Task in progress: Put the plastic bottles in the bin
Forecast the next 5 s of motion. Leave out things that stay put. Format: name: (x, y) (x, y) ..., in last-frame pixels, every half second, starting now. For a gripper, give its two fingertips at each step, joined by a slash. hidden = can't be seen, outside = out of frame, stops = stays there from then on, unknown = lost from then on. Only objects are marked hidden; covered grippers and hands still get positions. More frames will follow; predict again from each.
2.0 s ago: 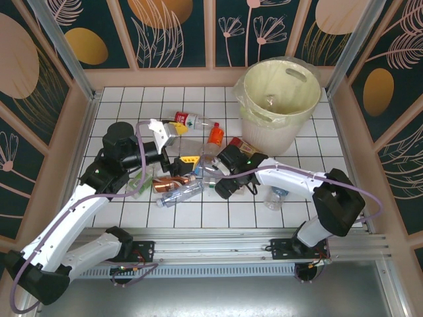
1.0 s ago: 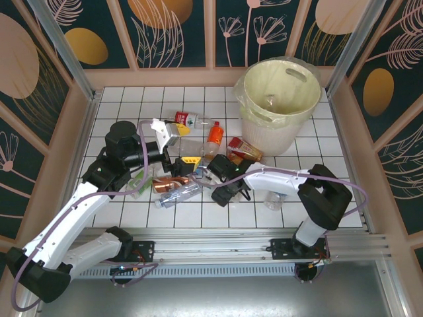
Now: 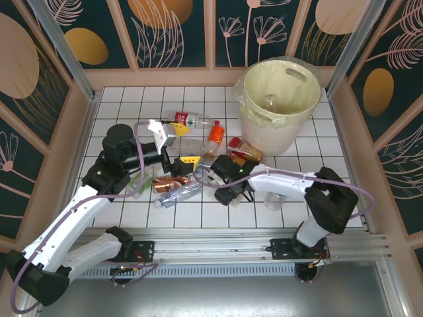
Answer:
clear bottle with green label: (221, 188) (225, 163) (232, 119) (256, 76) (284, 85) (283, 100) (283, 106) stops
robot's left gripper: (190, 131)/(200, 157) (191, 130)/(201, 154) (192, 128)/(201, 151) (190, 126)/(201, 148) (192, 128)/(204, 148) (193, 129)/(205, 149) (194, 129)/(205, 149) (194, 131)/(205, 152) (181, 134)/(195, 156) (172, 152)/(187, 170) (170, 155)/(187, 171)
robot's right gripper: (223, 197)/(231, 187) (221, 175)/(231, 167) (219, 128)/(230, 120) (254, 74)/(269, 71) (277, 91)/(291, 92) (275, 100)/(291, 101) (276, 92)/(295, 94) (256, 101)/(277, 97) (225, 149)/(240, 140) (206, 172)/(219, 160) (197, 173)/(208, 160)

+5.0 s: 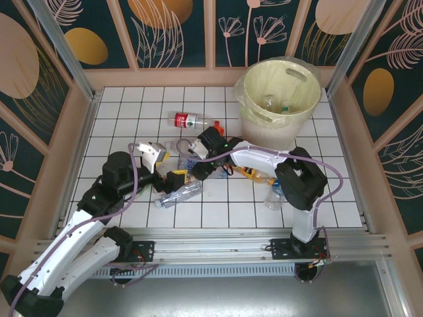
blue-capped bottle with blue and pink label: (201, 167) (200, 166) (198, 165) (196, 160) (194, 150) (204, 125) (228, 96) (262, 73) (289, 71) (290, 89) (288, 110)
robot's left gripper: (170, 155)/(187, 171) (170, 154)/(187, 170) (170, 155)/(187, 170) (170, 155)/(187, 170) (170, 154)/(186, 170) (163, 151)/(179, 169) (157, 149)/(174, 168) (157, 150)/(174, 169) (160, 150)/(177, 169) stops
robot's right gripper: (197, 173)/(208, 160) (193, 172)/(204, 158) (193, 172)/(204, 158) (193, 170)/(201, 159) (191, 159)/(200, 147) (195, 135)/(205, 125) (220, 107)/(232, 98) (259, 69)/(275, 66) (280, 75)/(297, 78) (280, 89)/(299, 94) (284, 83)/(306, 88)

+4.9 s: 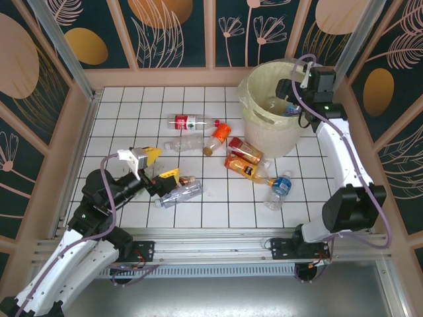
slim bluish clear bottle: (179, 194) (179, 194) (179, 194) (179, 194) (179, 194) (179, 195) (180, 198) (182, 201) (193, 182) (208, 149) (223, 117)
robot's left gripper: (162, 151)/(179, 169) (163, 153)/(179, 173) (160, 154)/(176, 175) (160, 155)/(175, 176) (157, 155)/(173, 177) (156, 154)/(173, 176) (157, 155)/(174, 176) (157, 155)/(174, 176) (154, 155)/(170, 180) (160, 155)/(174, 180) (180, 132)/(193, 154)
robot's right gripper: (283, 86)/(304, 91) (246, 109)/(266, 102) (210, 162)/(224, 148) (192, 194)/(203, 176) (180, 199)/(188, 179) (179, 206)/(185, 187) (181, 208)/(187, 192) (182, 208)/(186, 195) (185, 204)/(191, 193) (194, 173)/(203, 164) (214, 124)/(226, 117)

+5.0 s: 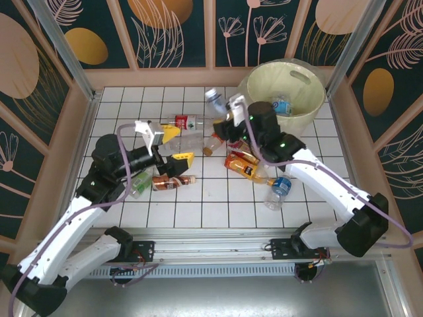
slim bluish clear bottle: (223, 117) (267, 77) (282, 80) (275, 95) (268, 105) (266, 108) stops
brown coffee bottle: (173, 182) (173, 182) (173, 182) (173, 182) (173, 182) (173, 182) (173, 183) (174, 184) (176, 187) (190, 177) (220, 137)
robot's left gripper: (180, 131)/(193, 153) (185, 126)/(201, 142) (180, 126)/(198, 138) (179, 132)/(198, 146) (176, 136)/(195, 152) (169, 148)/(187, 162) (167, 163)/(183, 177) (169, 175)/(183, 188) (173, 182)/(185, 192) (188, 178)/(196, 183) (225, 131)/(232, 134)
robot's right gripper: (215, 123)/(227, 116) (269, 72)/(283, 71) (276, 84)/(291, 85) (271, 89)/(292, 91) (267, 110)/(288, 109) (251, 156)/(267, 147) (251, 172)/(265, 163) (251, 173)/(266, 163) (252, 173)/(266, 163) (255, 172)/(270, 163) (266, 168)/(283, 159)

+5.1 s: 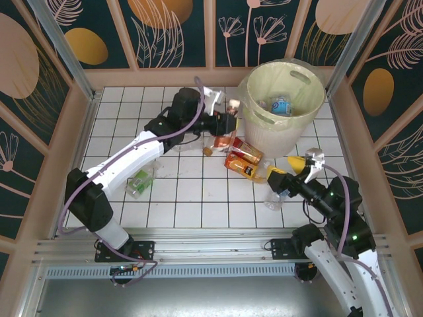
brown coffee bottle: (227, 126) (249, 83) (265, 71) (269, 76) (271, 96) (272, 103) (272, 106) stops
robot's left gripper: (231, 120)/(238, 122) (249, 74)/(255, 73) (262, 62)/(267, 59) (266, 65)/(274, 64) (264, 70)/(274, 68) (264, 66)/(277, 66) (242, 61)/(261, 70) (206, 103)/(226, 116) (193, 138)/(211, 157) (195, 143)/(209, 167) (196, 144)/(209, 169)
robot's right gripper: (268, 166)/(286, 158) (277, 164)/(296, 158) (278, 167)/(298, 159) (278, 167)/(298, 159) (278, 167)/(298, 159) (278, 167)/(298, 159) (275, 168)/(294, 159) (269, 166)/(287, 157) (256, 158)/(271, 156) (245, 167)/(262, 165) (239, 173)/(256, 167)

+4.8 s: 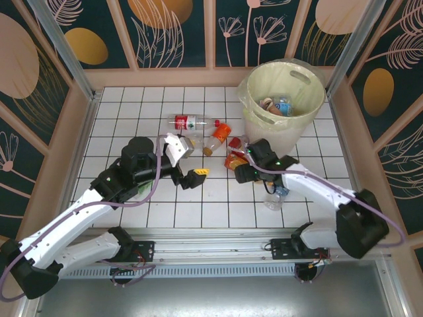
yellow-orange drink bottle: (249, 169) (247, 171) (237, 167) (227, 164) (221, 143) (249, 87) (281, 71) (291, 93) (298, 107) stops
white-capped bottle with blue label: (278, 192) (278, 192) (273, 190) (269, 187) (266, 184) stops
robot's left gripper: (195, 145)/(209, 169) (196, 144)/(209, 169) (196, 144)/(209, 169) (196, 144)/(209, 169) (191, 142)/(205, 167) (189, 141)/(205, 166) (190, 140)/(205, 164) (191, 140)/(207, 163) (175, 140)/(196, 157) (150, 149)/(176, 158) (137, 158)/(163, 162)
robot's right gripper: (240, 174)/(257, 169) (241, 175)/(257, 167) (229, 181)/(243, 171) (221, 178)/(230, 171) (213, 143)/(223, 137) (241, 80)/(252, 76) (276, 65)/(291, 66) (291, 87)/(309, 90) (293, 83)/(316, 86) (260, 126)/(278, 120) (249, 154)/(261, 145)

